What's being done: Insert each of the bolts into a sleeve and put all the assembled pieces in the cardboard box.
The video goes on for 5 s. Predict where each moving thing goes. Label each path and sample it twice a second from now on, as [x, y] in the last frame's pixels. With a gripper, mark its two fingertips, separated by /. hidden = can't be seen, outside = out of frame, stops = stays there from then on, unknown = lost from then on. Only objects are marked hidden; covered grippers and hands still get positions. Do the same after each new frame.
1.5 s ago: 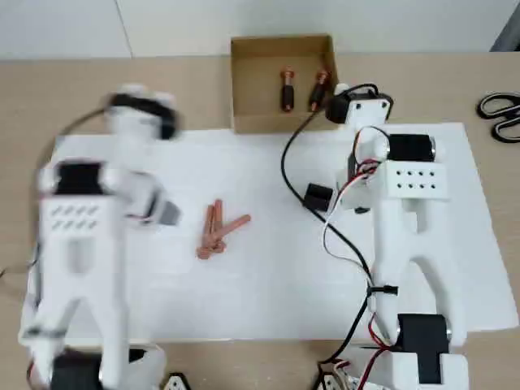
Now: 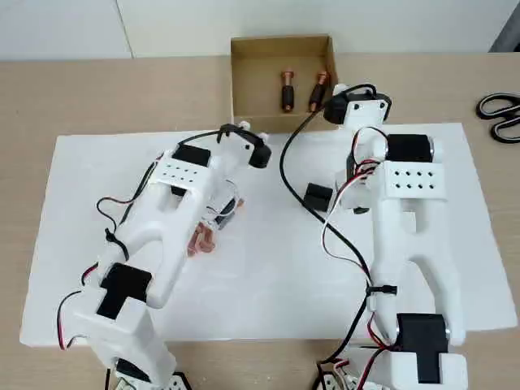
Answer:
copper-colored bolt: [220, 215] [204, 202] [187, 190] [175, 184] [172, 184] hidden hidden [188, 196] stops
copper-colored bolt: [212, 225] [217, 226] [222, 226] stops
black sleeve: [361, 206] [361, 206] [361, 206] [361, 206] [361, 206] [360, 207] [360, 209] [357, 210] [351, 210] stops
left gripper: [218, 229]/[203, 219] [199, 217]/[186, 207] [181, 205]/[169, 194] [164, 197]/[158, 184] [165, 199]/[163, 186] [167, 203]/[164, 188] [156, 198]/[151, 180] [154, 181]/[134, 173] [175, 160]/[137, 182] [186, 166]/[149, 197] [185, 179]/[152, 208]
right gripper: [353, 204]/[369, 204] [353, 204]/[369, 204] [353, 204]/[369, 204] [353, 204]/[369, 204] [353, 204]/[369, 204] [353, 205]/[369, 205] [352, 207]/[368, 207] [349, 209]/[365, 209] [344, 209]/[359, 208] stops

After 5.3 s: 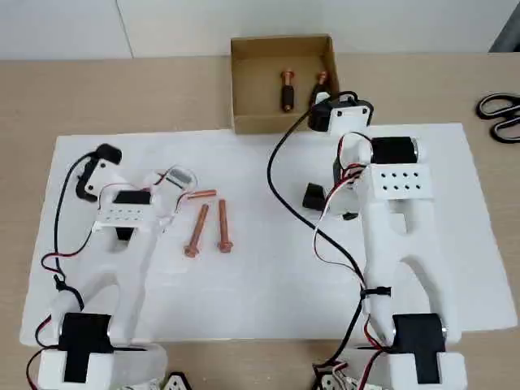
copper-colored bolt: [188, 196] [188, 194] [188, 194] [188, 194] [188, 194] [188, 194] [188, 194] [186, 186] [181, 187] [171, 202] [165, 209]
copper-colored bolt: [196, 232] [196, 232] [196, 232] [196, 232] [196, 232] [196, 232] [196, 232] [192, 237] [189, 241] stops
left gripper: [183, 185]/[154, 212] [173, 194]/[154, 214] [183, 194]/[169, 210] [184, 190]/[171, 206] [184, 190]/[171, 206] [180, 182]/[168, 197] [184, 188]/[176, 200] [185, 181]/[177, 190] [184, 180]/[174, 187] [180, 197]/[165, 196] [176, 205]/[157, 205]

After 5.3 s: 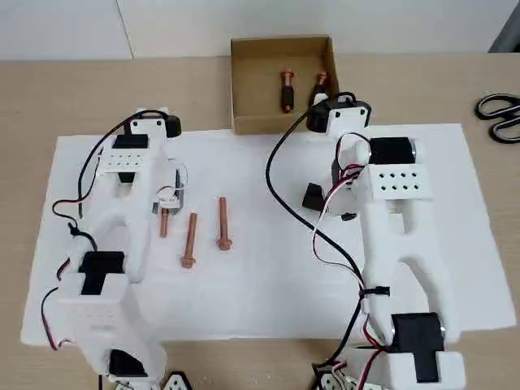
copper-colored bolt: [165, 210] [166, 210] [166, 210] [166, 210] [161, 186] [150, 151] [134, 144] [129, 153] [143, 150] [181, 148] [219, 147]
black sleeve: [349, 210] [349, 210] [349, 210] [349, 210] hidden hidden [350, 184] [321, 193] [289, 196] [273, 200] [258, 204]
left gripper: [177, 206]/[155, 206] [179, 198]/[158, 198] [175, 196]/[159, 196] [172, 194]/[160, 194] [168, 170]/[156, 170] [158, 133]/[145, 132] [142, 120]/[128, 120] [138, 129]/[123, 130] [152, 131]/[137, 134] [190, 129]/[175, 132] [227, 127]/[213, 129]
right gripper: [341, 209]/[357, 208] [341, 209]/[357, 208] [341, 209]/[357, 208] [341, 209]/[357, 208] [341, 201]/[356, 199] [343, 188]/[359, 185] [340, 186]/[358, 181] [309, 191]/[328, 186] [277, 191]/[297, 186] [261, 197]/[281, 192] [245, 204]/[265, 197]

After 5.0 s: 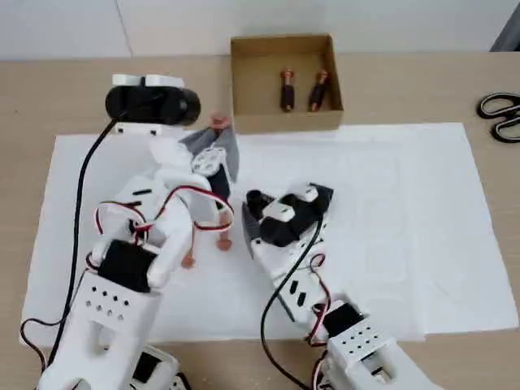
copper-colored bolt: [219, 147] [227, 151] [235, 154] [240, 161] [243, 168] [242, 179] [243, 190] [244, 197] [245, 199] hidden hidden
black sleeve: [258, 204] [256, 206] [255, 208] [255, 209] [255, 210] [253, 211] [252, 211] [252, 212] [254, 210] [267, 203] [279, 195]
left gripper: [227, 127]/[213, 129] [235, 132]/[221, 134] [243, 136]/[228, 139] [249, 144]/[234, 146] [252, 154]/[238, 155] [250, 168]/[235, 169] [250, 183]/[235, 182] [251, 191]/[237, 190] [240, 193]/[222, 194] [183, 193]/[145, 201] [125, 193]/[67, 208]
right gripper: [245, 204]/[265, 197] [244, 206]/[264, 199] [243, 209]/[263, 201] [243, 210]/[263, 202] [243, 211]/[263, 203] [242, 212]/[262, 204] [241, 213]/[262, 204] [241, 213]/[262, 205] [244, 212]/[264, 204] [256, 203]/[275, 195] [267, 194]/[287, 187]

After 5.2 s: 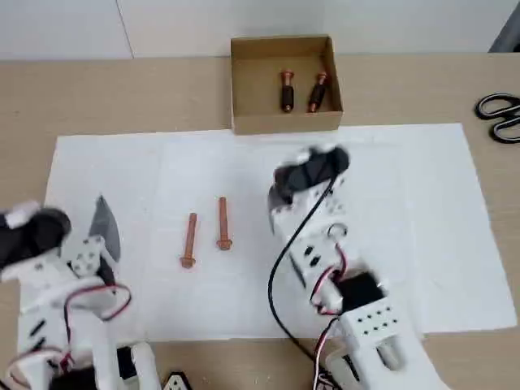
black sleeve: [284, 192] hidden hidden hidden [275, 97] stops
left gripper: [102, 193]/[37, 211] [103, 198]/[36, 218] [104, 204]/[35, 225] [104, 206]/[34, 227] stops
right gripper: [272, 191]/[292, 184] [270, 152]/[288, 147] [268, 114]/[285, 110] [272, 96]/[290, 93] [280, 92]/[300, 89] [299, 117]/[320, 115] [309, 171]/[329, 167] [304, 201]/[322, 193] [301, 205]/[320, 195] stops

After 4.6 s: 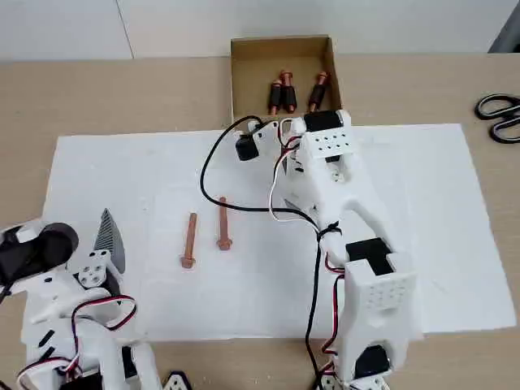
black sleeve: hidden hidden hidden [303, 224] [306, 226] [305, 223] [303, 221] [302, 220] [301, 221] [304, 218] [302, 203]
left gripper: [106, 208]/[37, 229] [106, 208]/[37, 229] [106, 208]/[37, 229] [106, 208]/[37, 229] [106, 208]/[37, 229] [106, 208]/[37, 229] [106, 208]/[37, 229] [106, 208]/[37, 229] [106, 208]/[37, 229] [105, 208]/[38, 229] [103, 208]/[61, 231]
right gripper: [302, 202]/[320, 193] [301, 207]/[318, 196] [299, 211]/[317, 200] [289, 220]/[307, 208] [288, 225]/[306, 212] [290, 221]/[309, 212] [291, 221]/[309, 214] [292, 224]/[309, 217] [293, 224]/[308, 218] [295, 221]/[311, 215] [294, 203]/[309, 199]

